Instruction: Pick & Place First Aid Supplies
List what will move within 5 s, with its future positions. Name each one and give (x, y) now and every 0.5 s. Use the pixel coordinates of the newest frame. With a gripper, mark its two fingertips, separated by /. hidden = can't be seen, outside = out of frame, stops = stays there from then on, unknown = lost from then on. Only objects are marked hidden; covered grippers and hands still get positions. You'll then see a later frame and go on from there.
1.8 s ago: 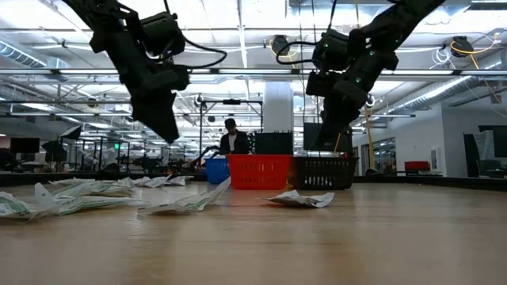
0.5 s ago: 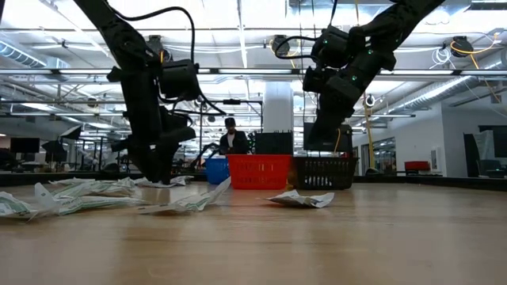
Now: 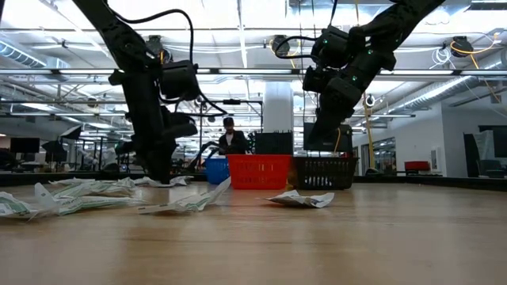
small white bandage packet: (161, 183) (179, 133) (215, 89) (241, 64) (251, 60) (268, 75) (304, 116) (316, 148) (316, 156) hidden hidden
robot's left gripper: (159, 191)/(159, 191) (186, 134)/(186, 134) (228, 81)/(228, 81) (244, 58)/(244, 58) (256, 53)/(256, 53) (252, 65)/(253, 61) (244, 86)/(246, 79) (244, 86)/(246, 79) (244, 86)/(246, 79) (224, 115)/(229, 108) (140, 161)/(149, 158)
robot's right gripper: (311, 133)/(310, 136) (301, 127)/(303, 131) (274, 89)/(276, 100) (255, 46)/(257, 61) (255, 51)/(257, 61) (265, 74)/(265, 74) (312, 113)/(312, 113) (317, 144)/(317, 144) (316, 149)/(316, 150) (301, 136)/(305, 142) (300, 136)/(303, 141)

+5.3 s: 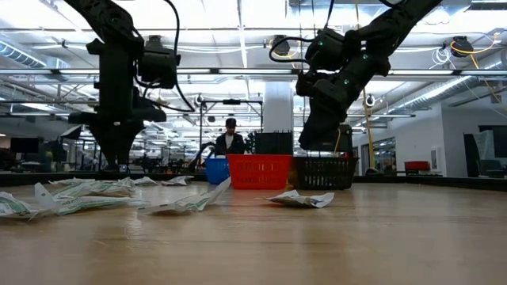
small white bandage packet: (120, 184) (124, 176) (125, 170) (158, 145) (206, 91) (235, 50) (241, 40) (259, 67) (277, 94) (308, 134) hidden
robot's left gripper: (112, 165)/(122, 165) (107, 185)/(116, 187) (106, 195)/(107, 196) (161, 147)/(161, 147) (207, 102)/(207, 102) (235, 52)/(235, 52) (237, 32)/(237, 32) (238, 35)/(238, 35) (237, 62)/(237, 55) stops
robot's right gripper: (301, 136)/(303, 141) (301, 136)/(302, 141) (300, 136)/(302, 140) (290, 127)/(291, 132) (273, 97)/(272, 107) (255, 41)/(250, 55) (246, 24)/(243, 39) (243, 28)/(242, 30) (276, 87)/(276, 87) (306, 116)/(306, 116) (321, 162)/(321, 162)

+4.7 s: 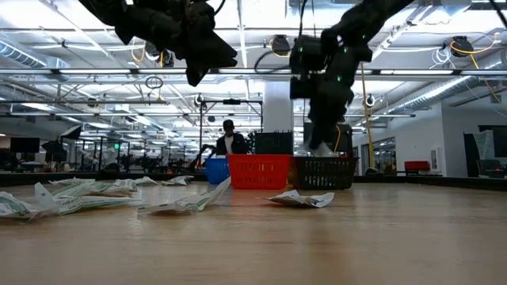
small white bandage packet: (144, 181) (144, 181) (144, 181) (144, 181) (144, 181) (144, 181) (154, 168) (207, 110) (241, 73) (244, 64) (255, 79)
robot's left gripper: (238, 61)/(237, 54) (236, 71)/(237, 63) (200, 118)/(205, 114) (148, 144)/(155, 141) (146, 174)/(153, 173) (137, 193)/(141, 193) (153, 167)/(153, 167) (211, 114)/(211, 114) (241, 68)/(241, 68) (242, 61)/(242, 61) (242, 74)/(242, 70)
robot's right gripper: (312, 139)/(312, 139) (318, 158)/(317, 159) (299, 124)/(300, 129) (294, 117)/(296, 123) (294, 117)/(295, 122) (294, 117)/(296, 123) (293, 116)/(294, 121) (281, 107)/(284, 114) (257, 67)/(258, 81) (249, 48)/(248, 59) (255, 69)/(255, 69)

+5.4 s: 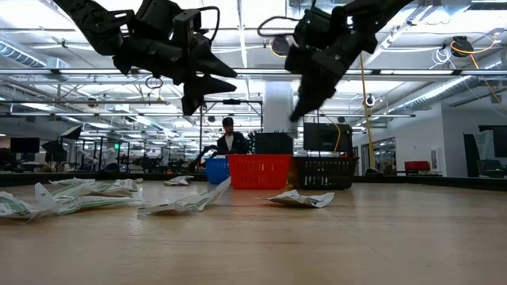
small white bandage packet: (176, 182) (176, 182) (176, 182) (176, 182) (176, 182) (176, 182) (176, 182) (176, 182) (176, 182) (178, 182) (190, 164)
robot's left gripper: (237, 86)/(237, 74) (236, 87)/(237, 75) (234, 100)/(238, 89) (205, 135)/(214, 128) (173, 143)/(183, 140) (174, 160)/(183, 157) (183, 160)/(198, 153) (175, 163)/(191, 157) (170, 168)/(185, 169) (174, 188)/(184, 189) (184, 169)/(184, 169)
robot's right gripper: (288, 112)/(288, 112) (308, 135)/(308, 135) (308, 137)/(307, 136) (303, 131)/(305, 131) (303, 129)/(303, 130) (301, 127)/(301, 129) (301, 127)/(301, 128) (299, 126)/(299, 128) (289, 118)/(291, 121) (288, 118)/(290, 121) (282, 113)/(285, 116)

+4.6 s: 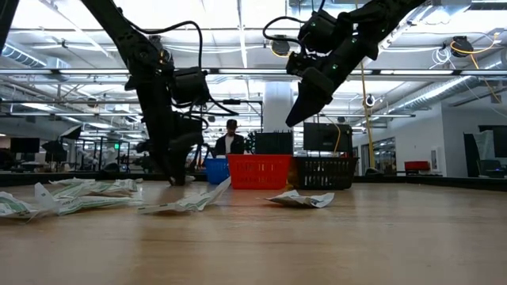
small white bandage packet: (178, 182) (193, 159) (241, 105) (254, 72) (275, 91) (295, 111) hidden hidden hidden hidden hidden
robot's left gripper: (175, 189)/(182, 190) (191, 161)/(191, 160) (247, 94)/(247, 94) (253, 78)/(253, 77) (253, 78)/(253, 76) (243, 97)/(244, 76) (243, 96)/(243, 72) (243, 96)/(243, 73) (242, 99)/(244, 76) (189, 145)/(203, 139) (152, 147)/(170, 145)
robot's right gripper: (288, 118)/(290, 121) (277, 106)/(280, 111) (261, 78)/(263, 90) (254, 60)/(253, 70) (255, 63)/(255, 63) (291, 95)/(291, 95) (312, 126)/(312, 126) (313, 147)/(313, 147) (310, 145)/(309, 143) (309, 141)/(309, 140) (306, 140)/(306, 138)

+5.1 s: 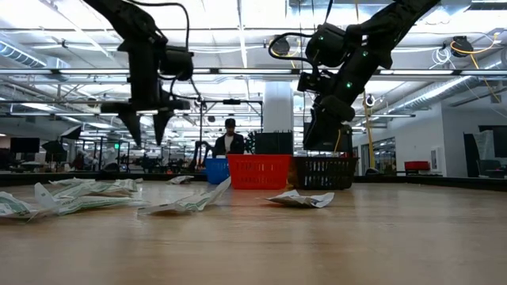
small white bandage packet: (127, 184) (127, 184) (127, 184) (125, 184) (154, 165) (183, 147) (212, 128) (237, 85) (262, 43) (264, 43) (272, 64)
robot's left gripper: (142, 148)/(160, 147) (128, 149)/(146, 150) (129, 168)/(147, 172) (118, 185)/(134, 190) (126, 185)/(130, 186) (153, 172)/(153, 172) (212, 129)/(212, 129) (255, 62)/(255, 62) (256, 39)/(256, 39) (259, 41)/(259, 41) (244, 99)/(247, 89)
robot's right gripper: (307, 140)/(306, 138) (303, 137)/(300, 135) (302, 137)/(300, 134) (304, 138)/(300, 135) (302, 128)/(298, 128) (300, 112)/(297, 113) (294, 95)/(294, 99) (277, 61)/(276, 70) (269, 30)/(265, 45) (265, 42)/(265, 43) (288, 83)/(288, 83)

